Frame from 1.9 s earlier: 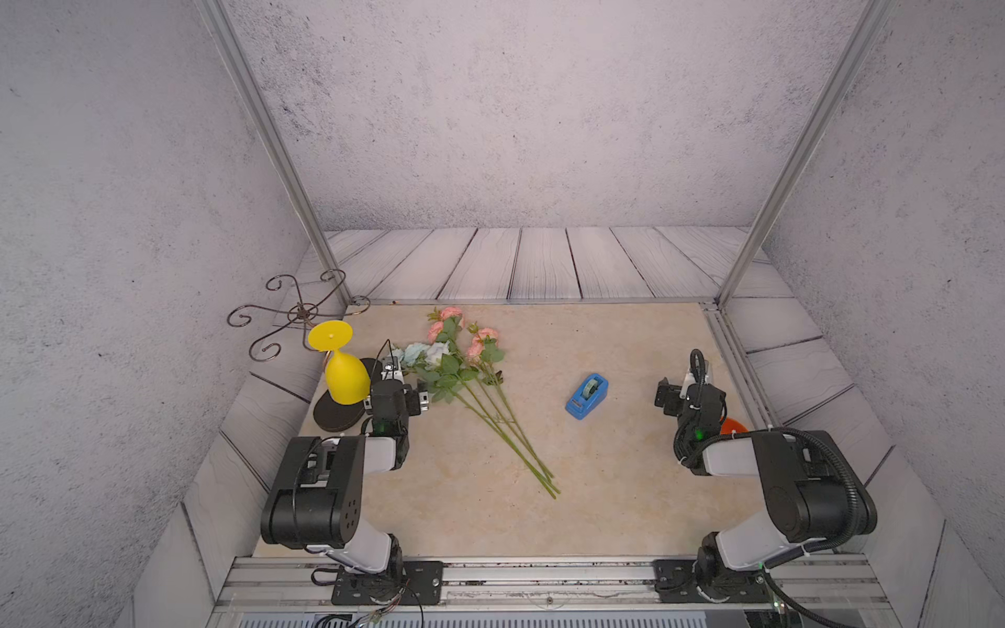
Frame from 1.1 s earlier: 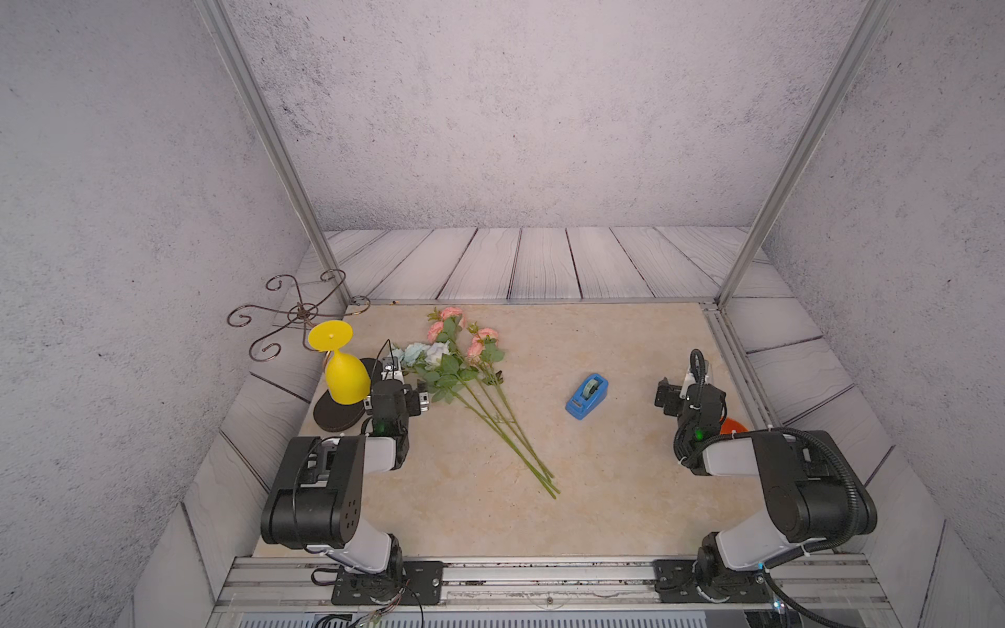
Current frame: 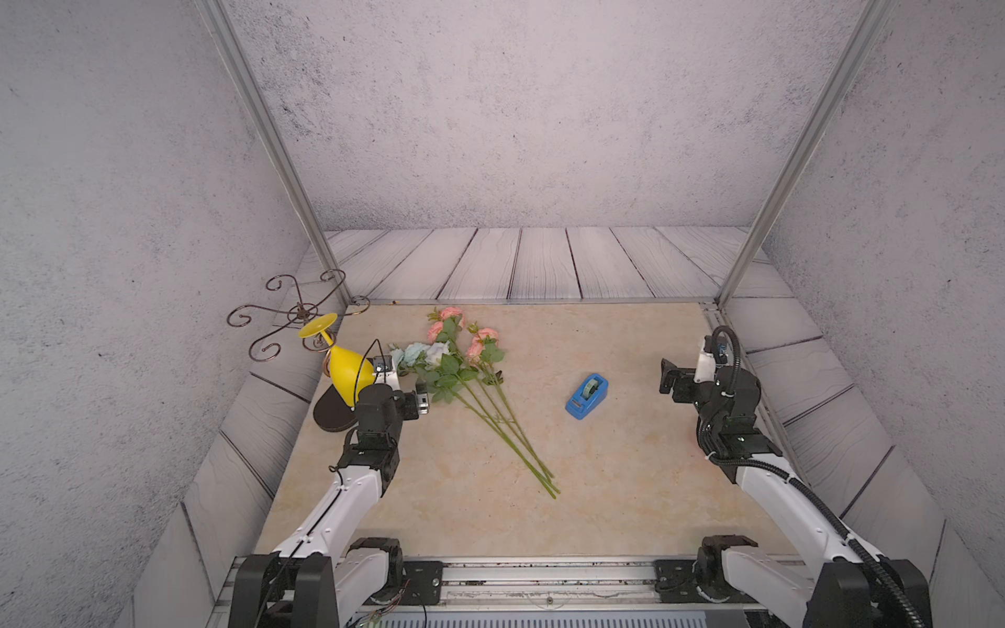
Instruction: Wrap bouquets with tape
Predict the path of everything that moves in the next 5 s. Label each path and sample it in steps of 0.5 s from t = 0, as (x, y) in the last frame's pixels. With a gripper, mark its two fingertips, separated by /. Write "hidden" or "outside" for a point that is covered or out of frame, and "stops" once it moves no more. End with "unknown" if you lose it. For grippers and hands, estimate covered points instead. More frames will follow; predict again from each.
artificial flower bouquet: (468, 385) (468, 385) (468, 385) (468, 385) (468, 385) (468, 385) (465, 382) (473, 394) (479, 403) (482, 406) (485, 409)
robot's left gripper: (378, 384)/(419, 380) (393, 409)/(431, 410) (407, 404)/(448, 406) (422, 450)/(450, 426) (427, 458)/(452, 432) (429, 460)/(453, 436) (429, 460)/(451, 436) (432, 458)/(452, 434) (454, 459)/(471, 438) (477, 449)/(496, 426) (490, 434)/(508, 411)
robot's right gripper: (664, 361)/(706, 363) (646, 380)/(685, 378) (574, 394)/(607, 377) (514, 409)/(543, 387) (491, 419)/(516, 398) (483, 430)/(507, 407) (493, 424)/(501, 416) (503, 426)/(504, 425) (528, 441)/(529, 439) stops

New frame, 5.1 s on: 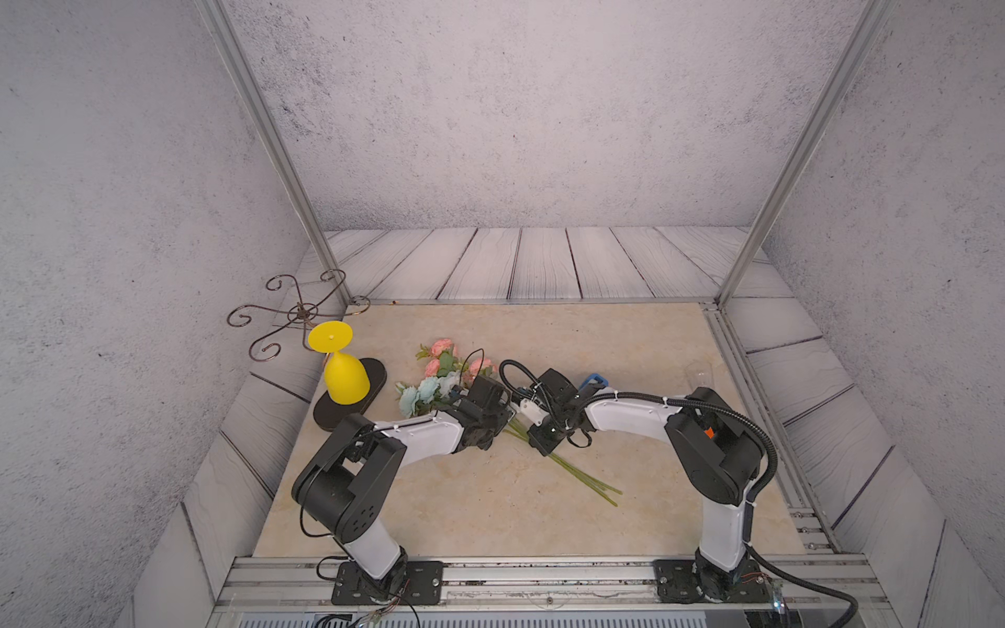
robot's left gripper: (493, 433)/(509, 412) (508, 426)/(509, 424) (507, 427)/(509, 424) (508, 424)/(510, 422) (493, 439)/(506, 425) (455, 443)/(474, 422) (462, 457)/(480, 436) (460, 461)/(477, 440) (467, 458)/(483, 438) (479, 437)/(496, 414) (496, 432)/(514, 408)
robot's right gripper: (530, 445)/(531, 444) (529, 446)/(530, 445) (532, 443)/(544, 432) (538, 447)/(551, 436) (536, 435)/(554, 423) (511, 440)/(537, 424) (502, 458)/(527, 436) (506, 454)/(525, 436) (510, 443)/(512, 442) (514, 438)/(516, 437) (519, 443)/(520, 442)

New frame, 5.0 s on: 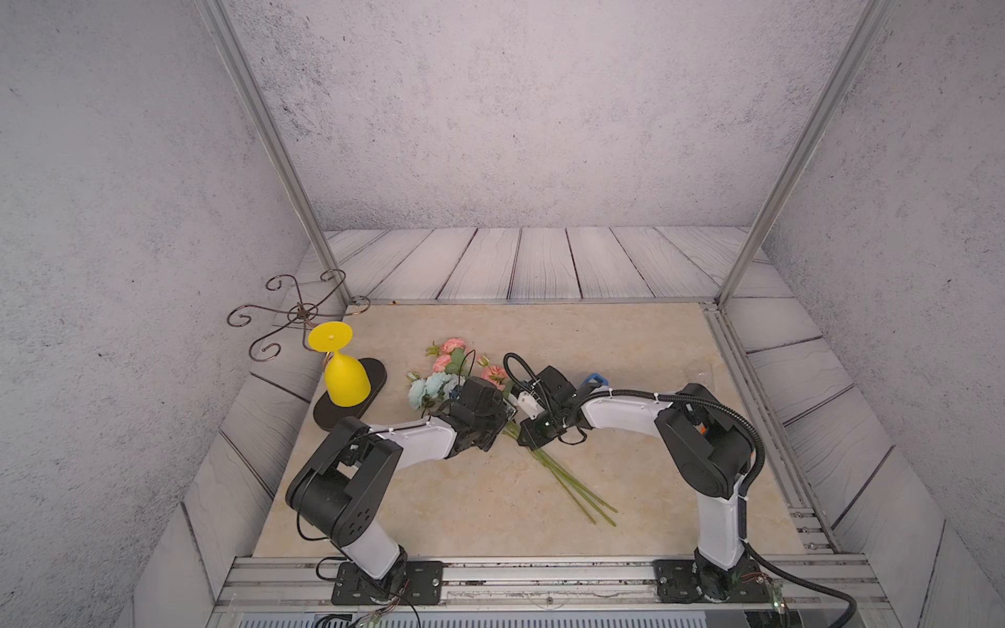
artificial flower bouquet: (492, 413) (492, 413) (492, 413) (495, 413) (499, 413) (502, 413) (505, 413) (504, 413) (504, 413) (521, 411) (536, 405)
robot's left gripper: (496, 432)/(514, 408) (502, 437)/(516, 417) (507, 432)/(518, 416) (514, 426)/(516, 423) (514, 426)/(515, 425) (538, 426)/(539, 426) (523, 425)/(524, 424) (518, 428)/(525, 423) (514, 427)/(530, 414) (531, 426)/(540, 418) (550, 417)/(552, 414)
robot's right gripper: (519, 443)/(520, 442) (520, 442)/(521, 441) (516, 436)/(517, 435) (519, 441)/(527, 436) (547, 421)/(563, 412) (565, 424)/(582, 416) (583, 424)/(603, 419) (589, 440)/(608, 437) (592, 446)/(608, 445) (599, 459)/(611, 459) (599, 440)/(612, 439)

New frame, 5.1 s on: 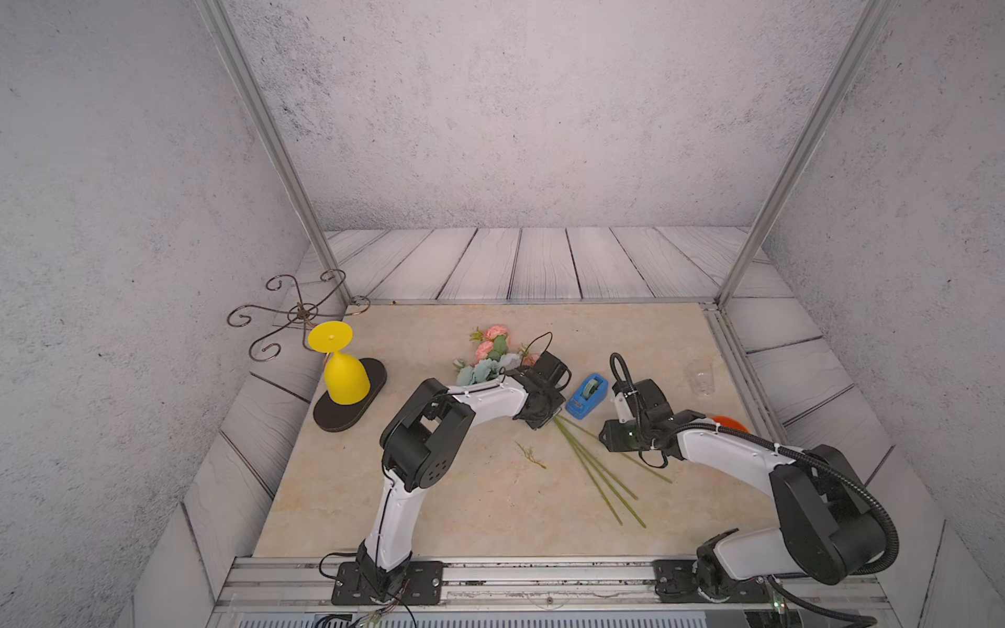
robot's left gripper: (550, 416)/(553, 413) (544, 419)/(558, 406) (518, 418)/(547, 398) (546, 377)/(567, 375) (554, 384)/(569, 384) (539, 396)/(558, 394) (526, 417)/(552, 405) (533, 436)/(557, 422) (542, 431)/(556, 420) stops
robot's right gripper: (600, 438)/(613, 438) (600, 428)/(613, 427) (599, 412)/(620, 411) (598, 386)/(621, 394) (591, 393)/(603, 401) (599, 408)/(614, 414) (596, 437)/(614, 436) (582, 448)/(597, 446) (573, 452)/(593, 449) (567, 453)/(592, 448) (562, 456)/(593, 449)

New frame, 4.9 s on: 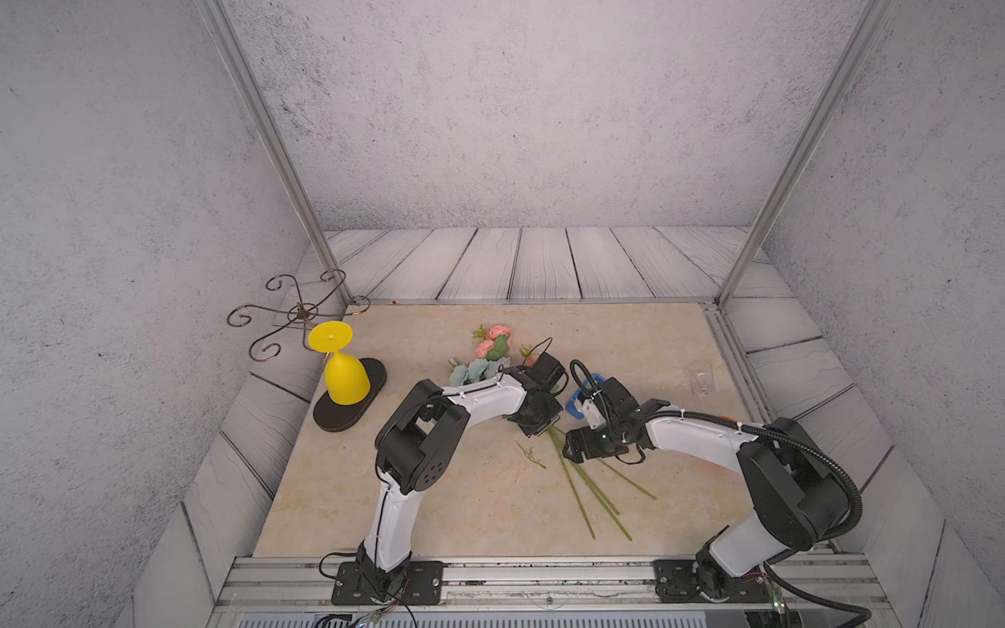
robot's right gripper: (564, 455)/(595, 449) (560, 454)/(589, 445) (572, 449)/(582, 446) (565, 446)/(567, 446) (560, 444)/(561, 443) (563, 446)/(564, 445) (564, 449)/(568, 447) (559, 441)/(566, 438) (562, 438)/(577, 433) (550, 431)/(566, 426) (550, 429)/(553, 428)

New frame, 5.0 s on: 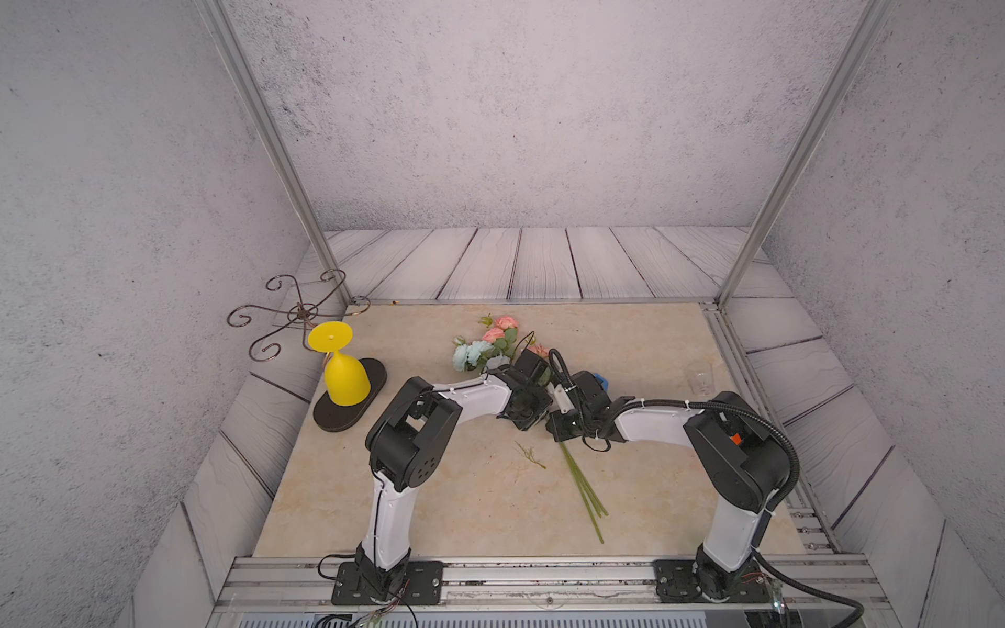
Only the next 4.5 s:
robot's left gripper: (543, 417)/(543, 416) (539, 420)/(543, 416) (521, 420)/(537, 404) (538, 412)/(555, 393) (545, 418)/(555, 409) (549, 419)/(552, 416) (546, 419)/(548, 417) (545, 419)/(547, 418) (540, 418)/(542, 416) (531, 421)/(541, 413)
robot's right gripper: (550, 429)/(553, 428) (549, 430)/(552, 430) (558, 427)/(560, 427) (557, 430)/(559, 429) (556, 429)/(557, 429) (559, 431)/(566, 429) (581, 430)/(592, 427) (573, 441)/(583, 437) (567, 435)/(568, 434) (559, 434)/(560, 434)

